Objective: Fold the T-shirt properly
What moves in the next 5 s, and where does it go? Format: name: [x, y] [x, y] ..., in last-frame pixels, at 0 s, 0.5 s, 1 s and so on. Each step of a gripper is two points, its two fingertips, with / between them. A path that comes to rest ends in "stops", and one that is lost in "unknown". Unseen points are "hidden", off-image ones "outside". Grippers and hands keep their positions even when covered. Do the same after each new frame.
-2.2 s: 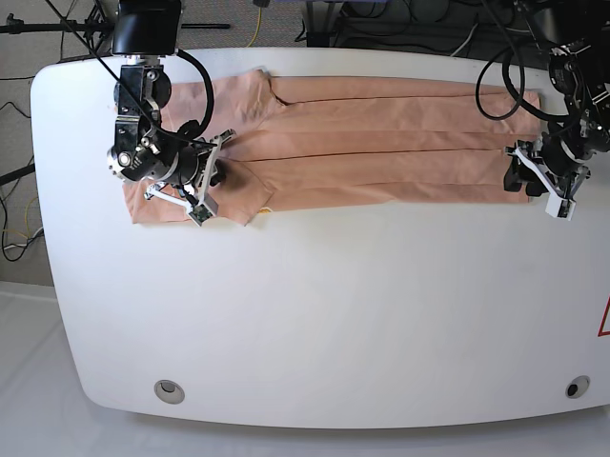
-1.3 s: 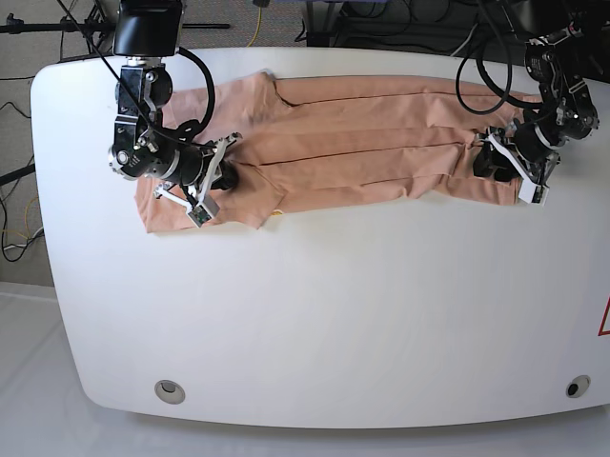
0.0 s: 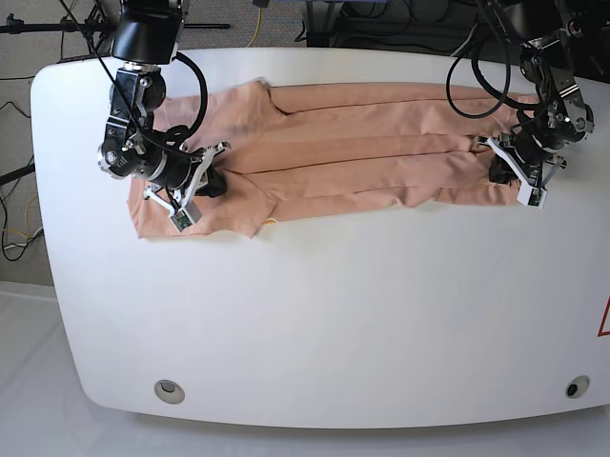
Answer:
peach T-shirt: [319, 154] [317, 171] [316, 187] [315, 197] stops
robot's left gripper: [495, 177]/[494, 176] [496, 190]/[495, 190] [491, 218]/[489, 217] [487, 229]/[486, 229] [521, 246]/[501, 241] [547, 238]/[507, 232] [569, 184]/[536, 187] [555, 179]/[524, 184] [539, 189]/[507, 192] [519, 192]/[488, 195] [504, 193]/[473, 195]
robot's right gripper: [215, 183]/[215, 183] [217, 200]/[216, 200] [217, 213]/[217, 213] [212, 219]/[212, 219] [214, 220]/[214, 220] stops

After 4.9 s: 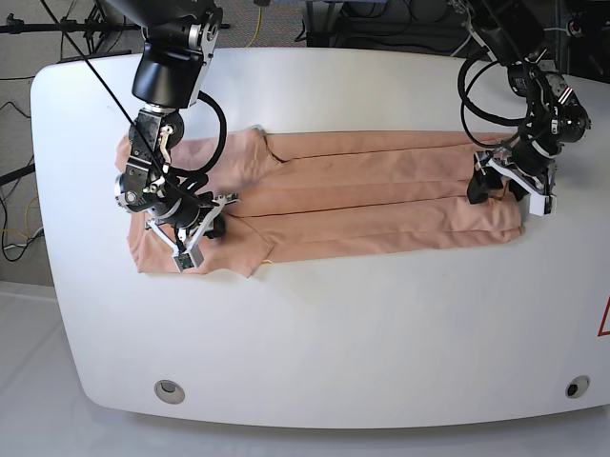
peach T-shirt: [315, 197] [312, 197] [311, 197] [298, 198] [278, 199] [265, 201] [254, 201] [248, 200] stops
robot's left gripper: [505, 193]/[473, 195] [495, 192]/[484, 193] [487, 192]/[485, 192] [474, 195]/[472, 195] [407, 220]/[404, 219] [374, 227]/[371, 226] [295, 237]/[292, 235] [274, 218]/[271, 216] [291, 237]/[259, 214] [289, 237]/[257, 214] [333, 244]/[301, 217]

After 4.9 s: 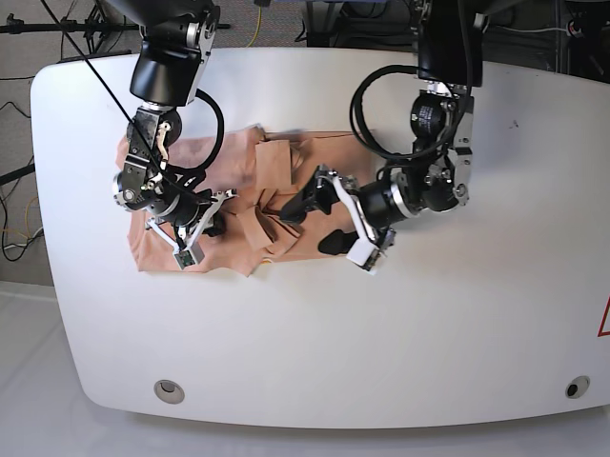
peach T-shirt: [248, 200] [248, 200] [245, 198] [243, 196] [239, 193] [230, 185] stops
robot's left gripper: [322, 248]/[290, 221] [347, 214]/[315, 190] [349, 204]/[318, 184] [349, 204]/[322, 185] [347, 219]/[320, 197] [347, 214]/[320, 192] [348, 205]/[322, 185] stops
robot's right gripper: [217, 219]/[217, 219] [217, 219]/[217, 219] [215, 220]/[215, 220] [210, 217]/[210, 217] [204, 216]/[201, 217] [190, 224]/[175, 229] [194, 238]/[178, 243] [244, 226]/[228, 234] [293, 205]/[279, 215] [289, 194]/[276, 203] [248, 211]/[234, 221]

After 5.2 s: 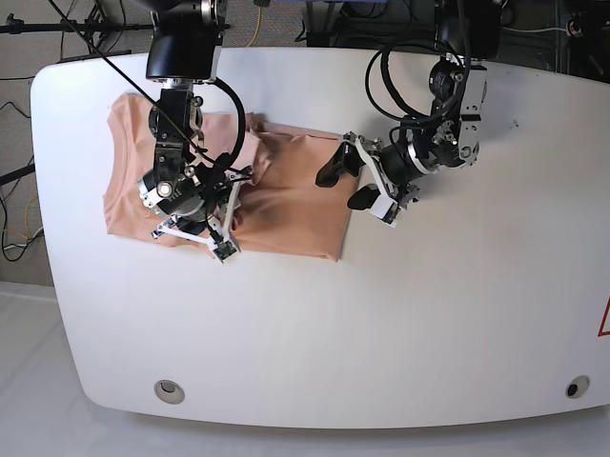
peach T-shirt: [227, 182] [227, 182] [227, 182] [227, 182] [227, 182] [227, 182] [233, 184] [247, 188] [261, 192] [267, 194] [269, 194]
robot's left gripper: [349, 206]/[322, 186] [349, 206]/[322, 186] [349, 206]/[322, 186] [345, 235]/[316, 210] [325, 230]/[299, 205] [314, 204]/[306, 198] [347, 217]/[340, 211] [366, 223]/[357, 217] [367, 219]/[359, 213] stops
robot's right gripper: [227, 213]/[213, 221] [184, 231]/[169, 240] [177, 232]/[161, 241] [135, 212]/[119, 217] [108, 197]/[92, 200] [89, 186]/[73, 187] [91, 181]/[62, 175] [138, 181]/[112, 177] [163, 192]/[140, 187] [166, 201]/[147, 194] [175, 192]/[155, 187]

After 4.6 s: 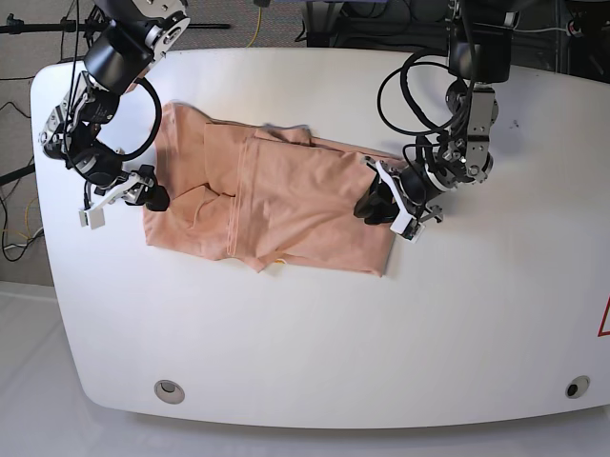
peach T-shirt: [268, 194] [269, 194] [270, 194] [272, 195] [273, 195] [271, 191] [282, 195] [295, 200] [309, 206] [319, 204] [324, 201]
robot's left gripper: [369, 216]/[361, 211] [368, 217]/[359, 211] [368, 217]/[359, 211] [368, 217]/[359, 211] [368, 217]/[359, 211] [367, 216]/[359, 210] [366, 214]/[357, 209] [360, 214]/[352, 209] [352, 214]/[344, 208] [347, 212]/[339, 206] [347, 211]/[339, 206]
robot's right gripper: [168, 201]/[149, 194] [173, 187]/[153, 183] [177, 174]/[156, 172] [209, 180]/[188, 178] [198, 174]/[196, 174] [195, 173]/[193, 173] [201, 197]/[199, 198] [262, 207]/[260, 208] [304, 216]/[302, 217] [353, 203]/[351, 204] [361, 210]/[359, 211]

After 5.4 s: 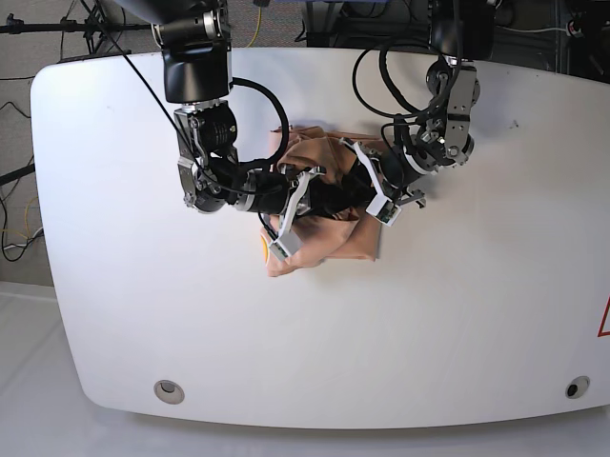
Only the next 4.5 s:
peach T-shirt: [323, 197] [320, 196] [320, 195] [321, 194] [324, 193] [331, 193] stops
robot's left gripper: [348, 203]/[340, 197] [351, 205]/[343, 199] [370, 233]/[361, 227] [419, 247]/[409, 243] [467, 243]/[457, 240] [469, 233]/[459, 230] stops
robot's right gripper: [342, 205]/[341, 206] [326, 199]/[324, 200] [327, 194]/[325, 195] [334, 196]/[332, 197] [360, 177]/[346, 190] [382, 172]/[369, 187] [396, 173]/[383, 190] [398, 177]/[385, 194] [390, 172]/[372, 195] [406, 163]/[389, 188]

